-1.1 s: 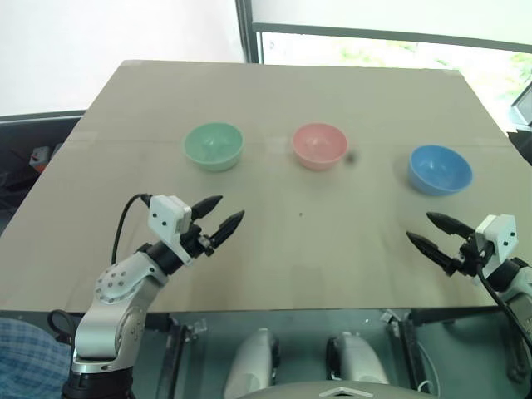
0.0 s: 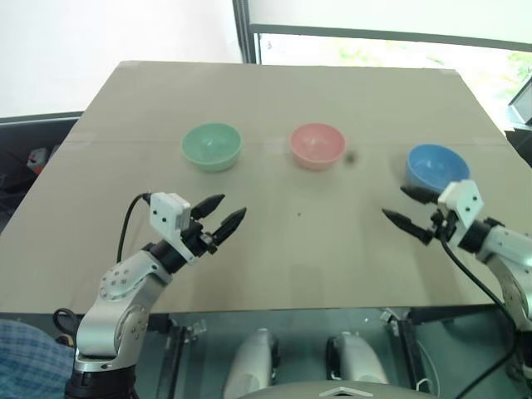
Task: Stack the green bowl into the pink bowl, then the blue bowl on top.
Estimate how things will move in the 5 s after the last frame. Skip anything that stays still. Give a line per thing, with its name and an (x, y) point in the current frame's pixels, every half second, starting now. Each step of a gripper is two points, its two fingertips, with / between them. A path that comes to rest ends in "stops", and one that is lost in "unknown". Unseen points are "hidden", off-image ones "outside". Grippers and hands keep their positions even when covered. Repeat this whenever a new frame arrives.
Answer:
pink bowl: (318, 146) (318, 146) (318, 146) (319, 150) (321, 155) (320, 184) (318, 211) (322, 211) stops
green bowl: (210, 147) (210, 147) (210, 147) (210, 147) (210, 147) (210, 147) (210, 147) (210, 147) (211, 147) (213, 145) (224, 147)
left gripper: (225, 195)/(247, 208) (214, 192)/(237, 203) (205, 190)/(229, 199) (211, 188)/(235, 199) (216, 187)/(240, 199) (223, 179)/(245, 192) (233, 174)/(254, 188) (227, 159)/(248, 174) (222, 157)/(241, 172) (219, 158)/(233, 172) (236, 161)/(245, 169)
right gripper: (400, 188)/(382, 209) (353, 159)/(339, 183) (312, 147)/(301, 171) (312, 160)/(303, 177) (312, 172)/(306, 184) (311, 202)/(307, 220) (304, 218)/(304, 259) (348, 170)/(336, 207) (392, 141)/(372, 177) (398, 135)/(378, 173) (396, 135)/(375, 174)

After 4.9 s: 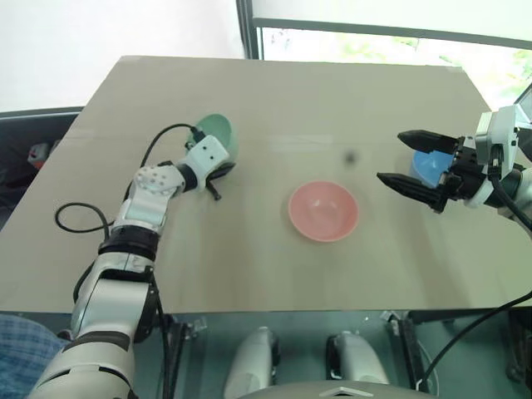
green bowl: (212, 143) (274, 162) (335, 182) (336, 194) (332, 214) (331, 199) (329, 204) stops
blue bowl: (438, 169) (438, 169) (438, 169) (438, 169) (438, 169) (438, 169) (441, 169) (403, 164) (355, 160) (331, 175) (326, 193)
left gripper: (226, 157)/(236, 164) (274, 179)/(282, 190) (321, 201)/(328, 217) (342, 184)/(336, 220) (315, 131)/(325, 172) (259, 149)/(271, 181) (250, 150)/(260, 185) (242, 158)/(251, 192) (231, 166)/(240, 198) (230, 172)/(241, 205) (240, 180)/(252, 213)
right gripper: (396, 136)/(377, 175) (392, 134)/(371, 173) (387, 133)/(366, 172) (384, 135)/(363, 173) (406, 146)/(382, 177) (426, 170)/(402, 196) (421, 178)/(411, 191) (393, 178)/(381, 191) (358, 180)/(341, 196) (357, 173)/(339, 190) (384, 153)/(367, 171)

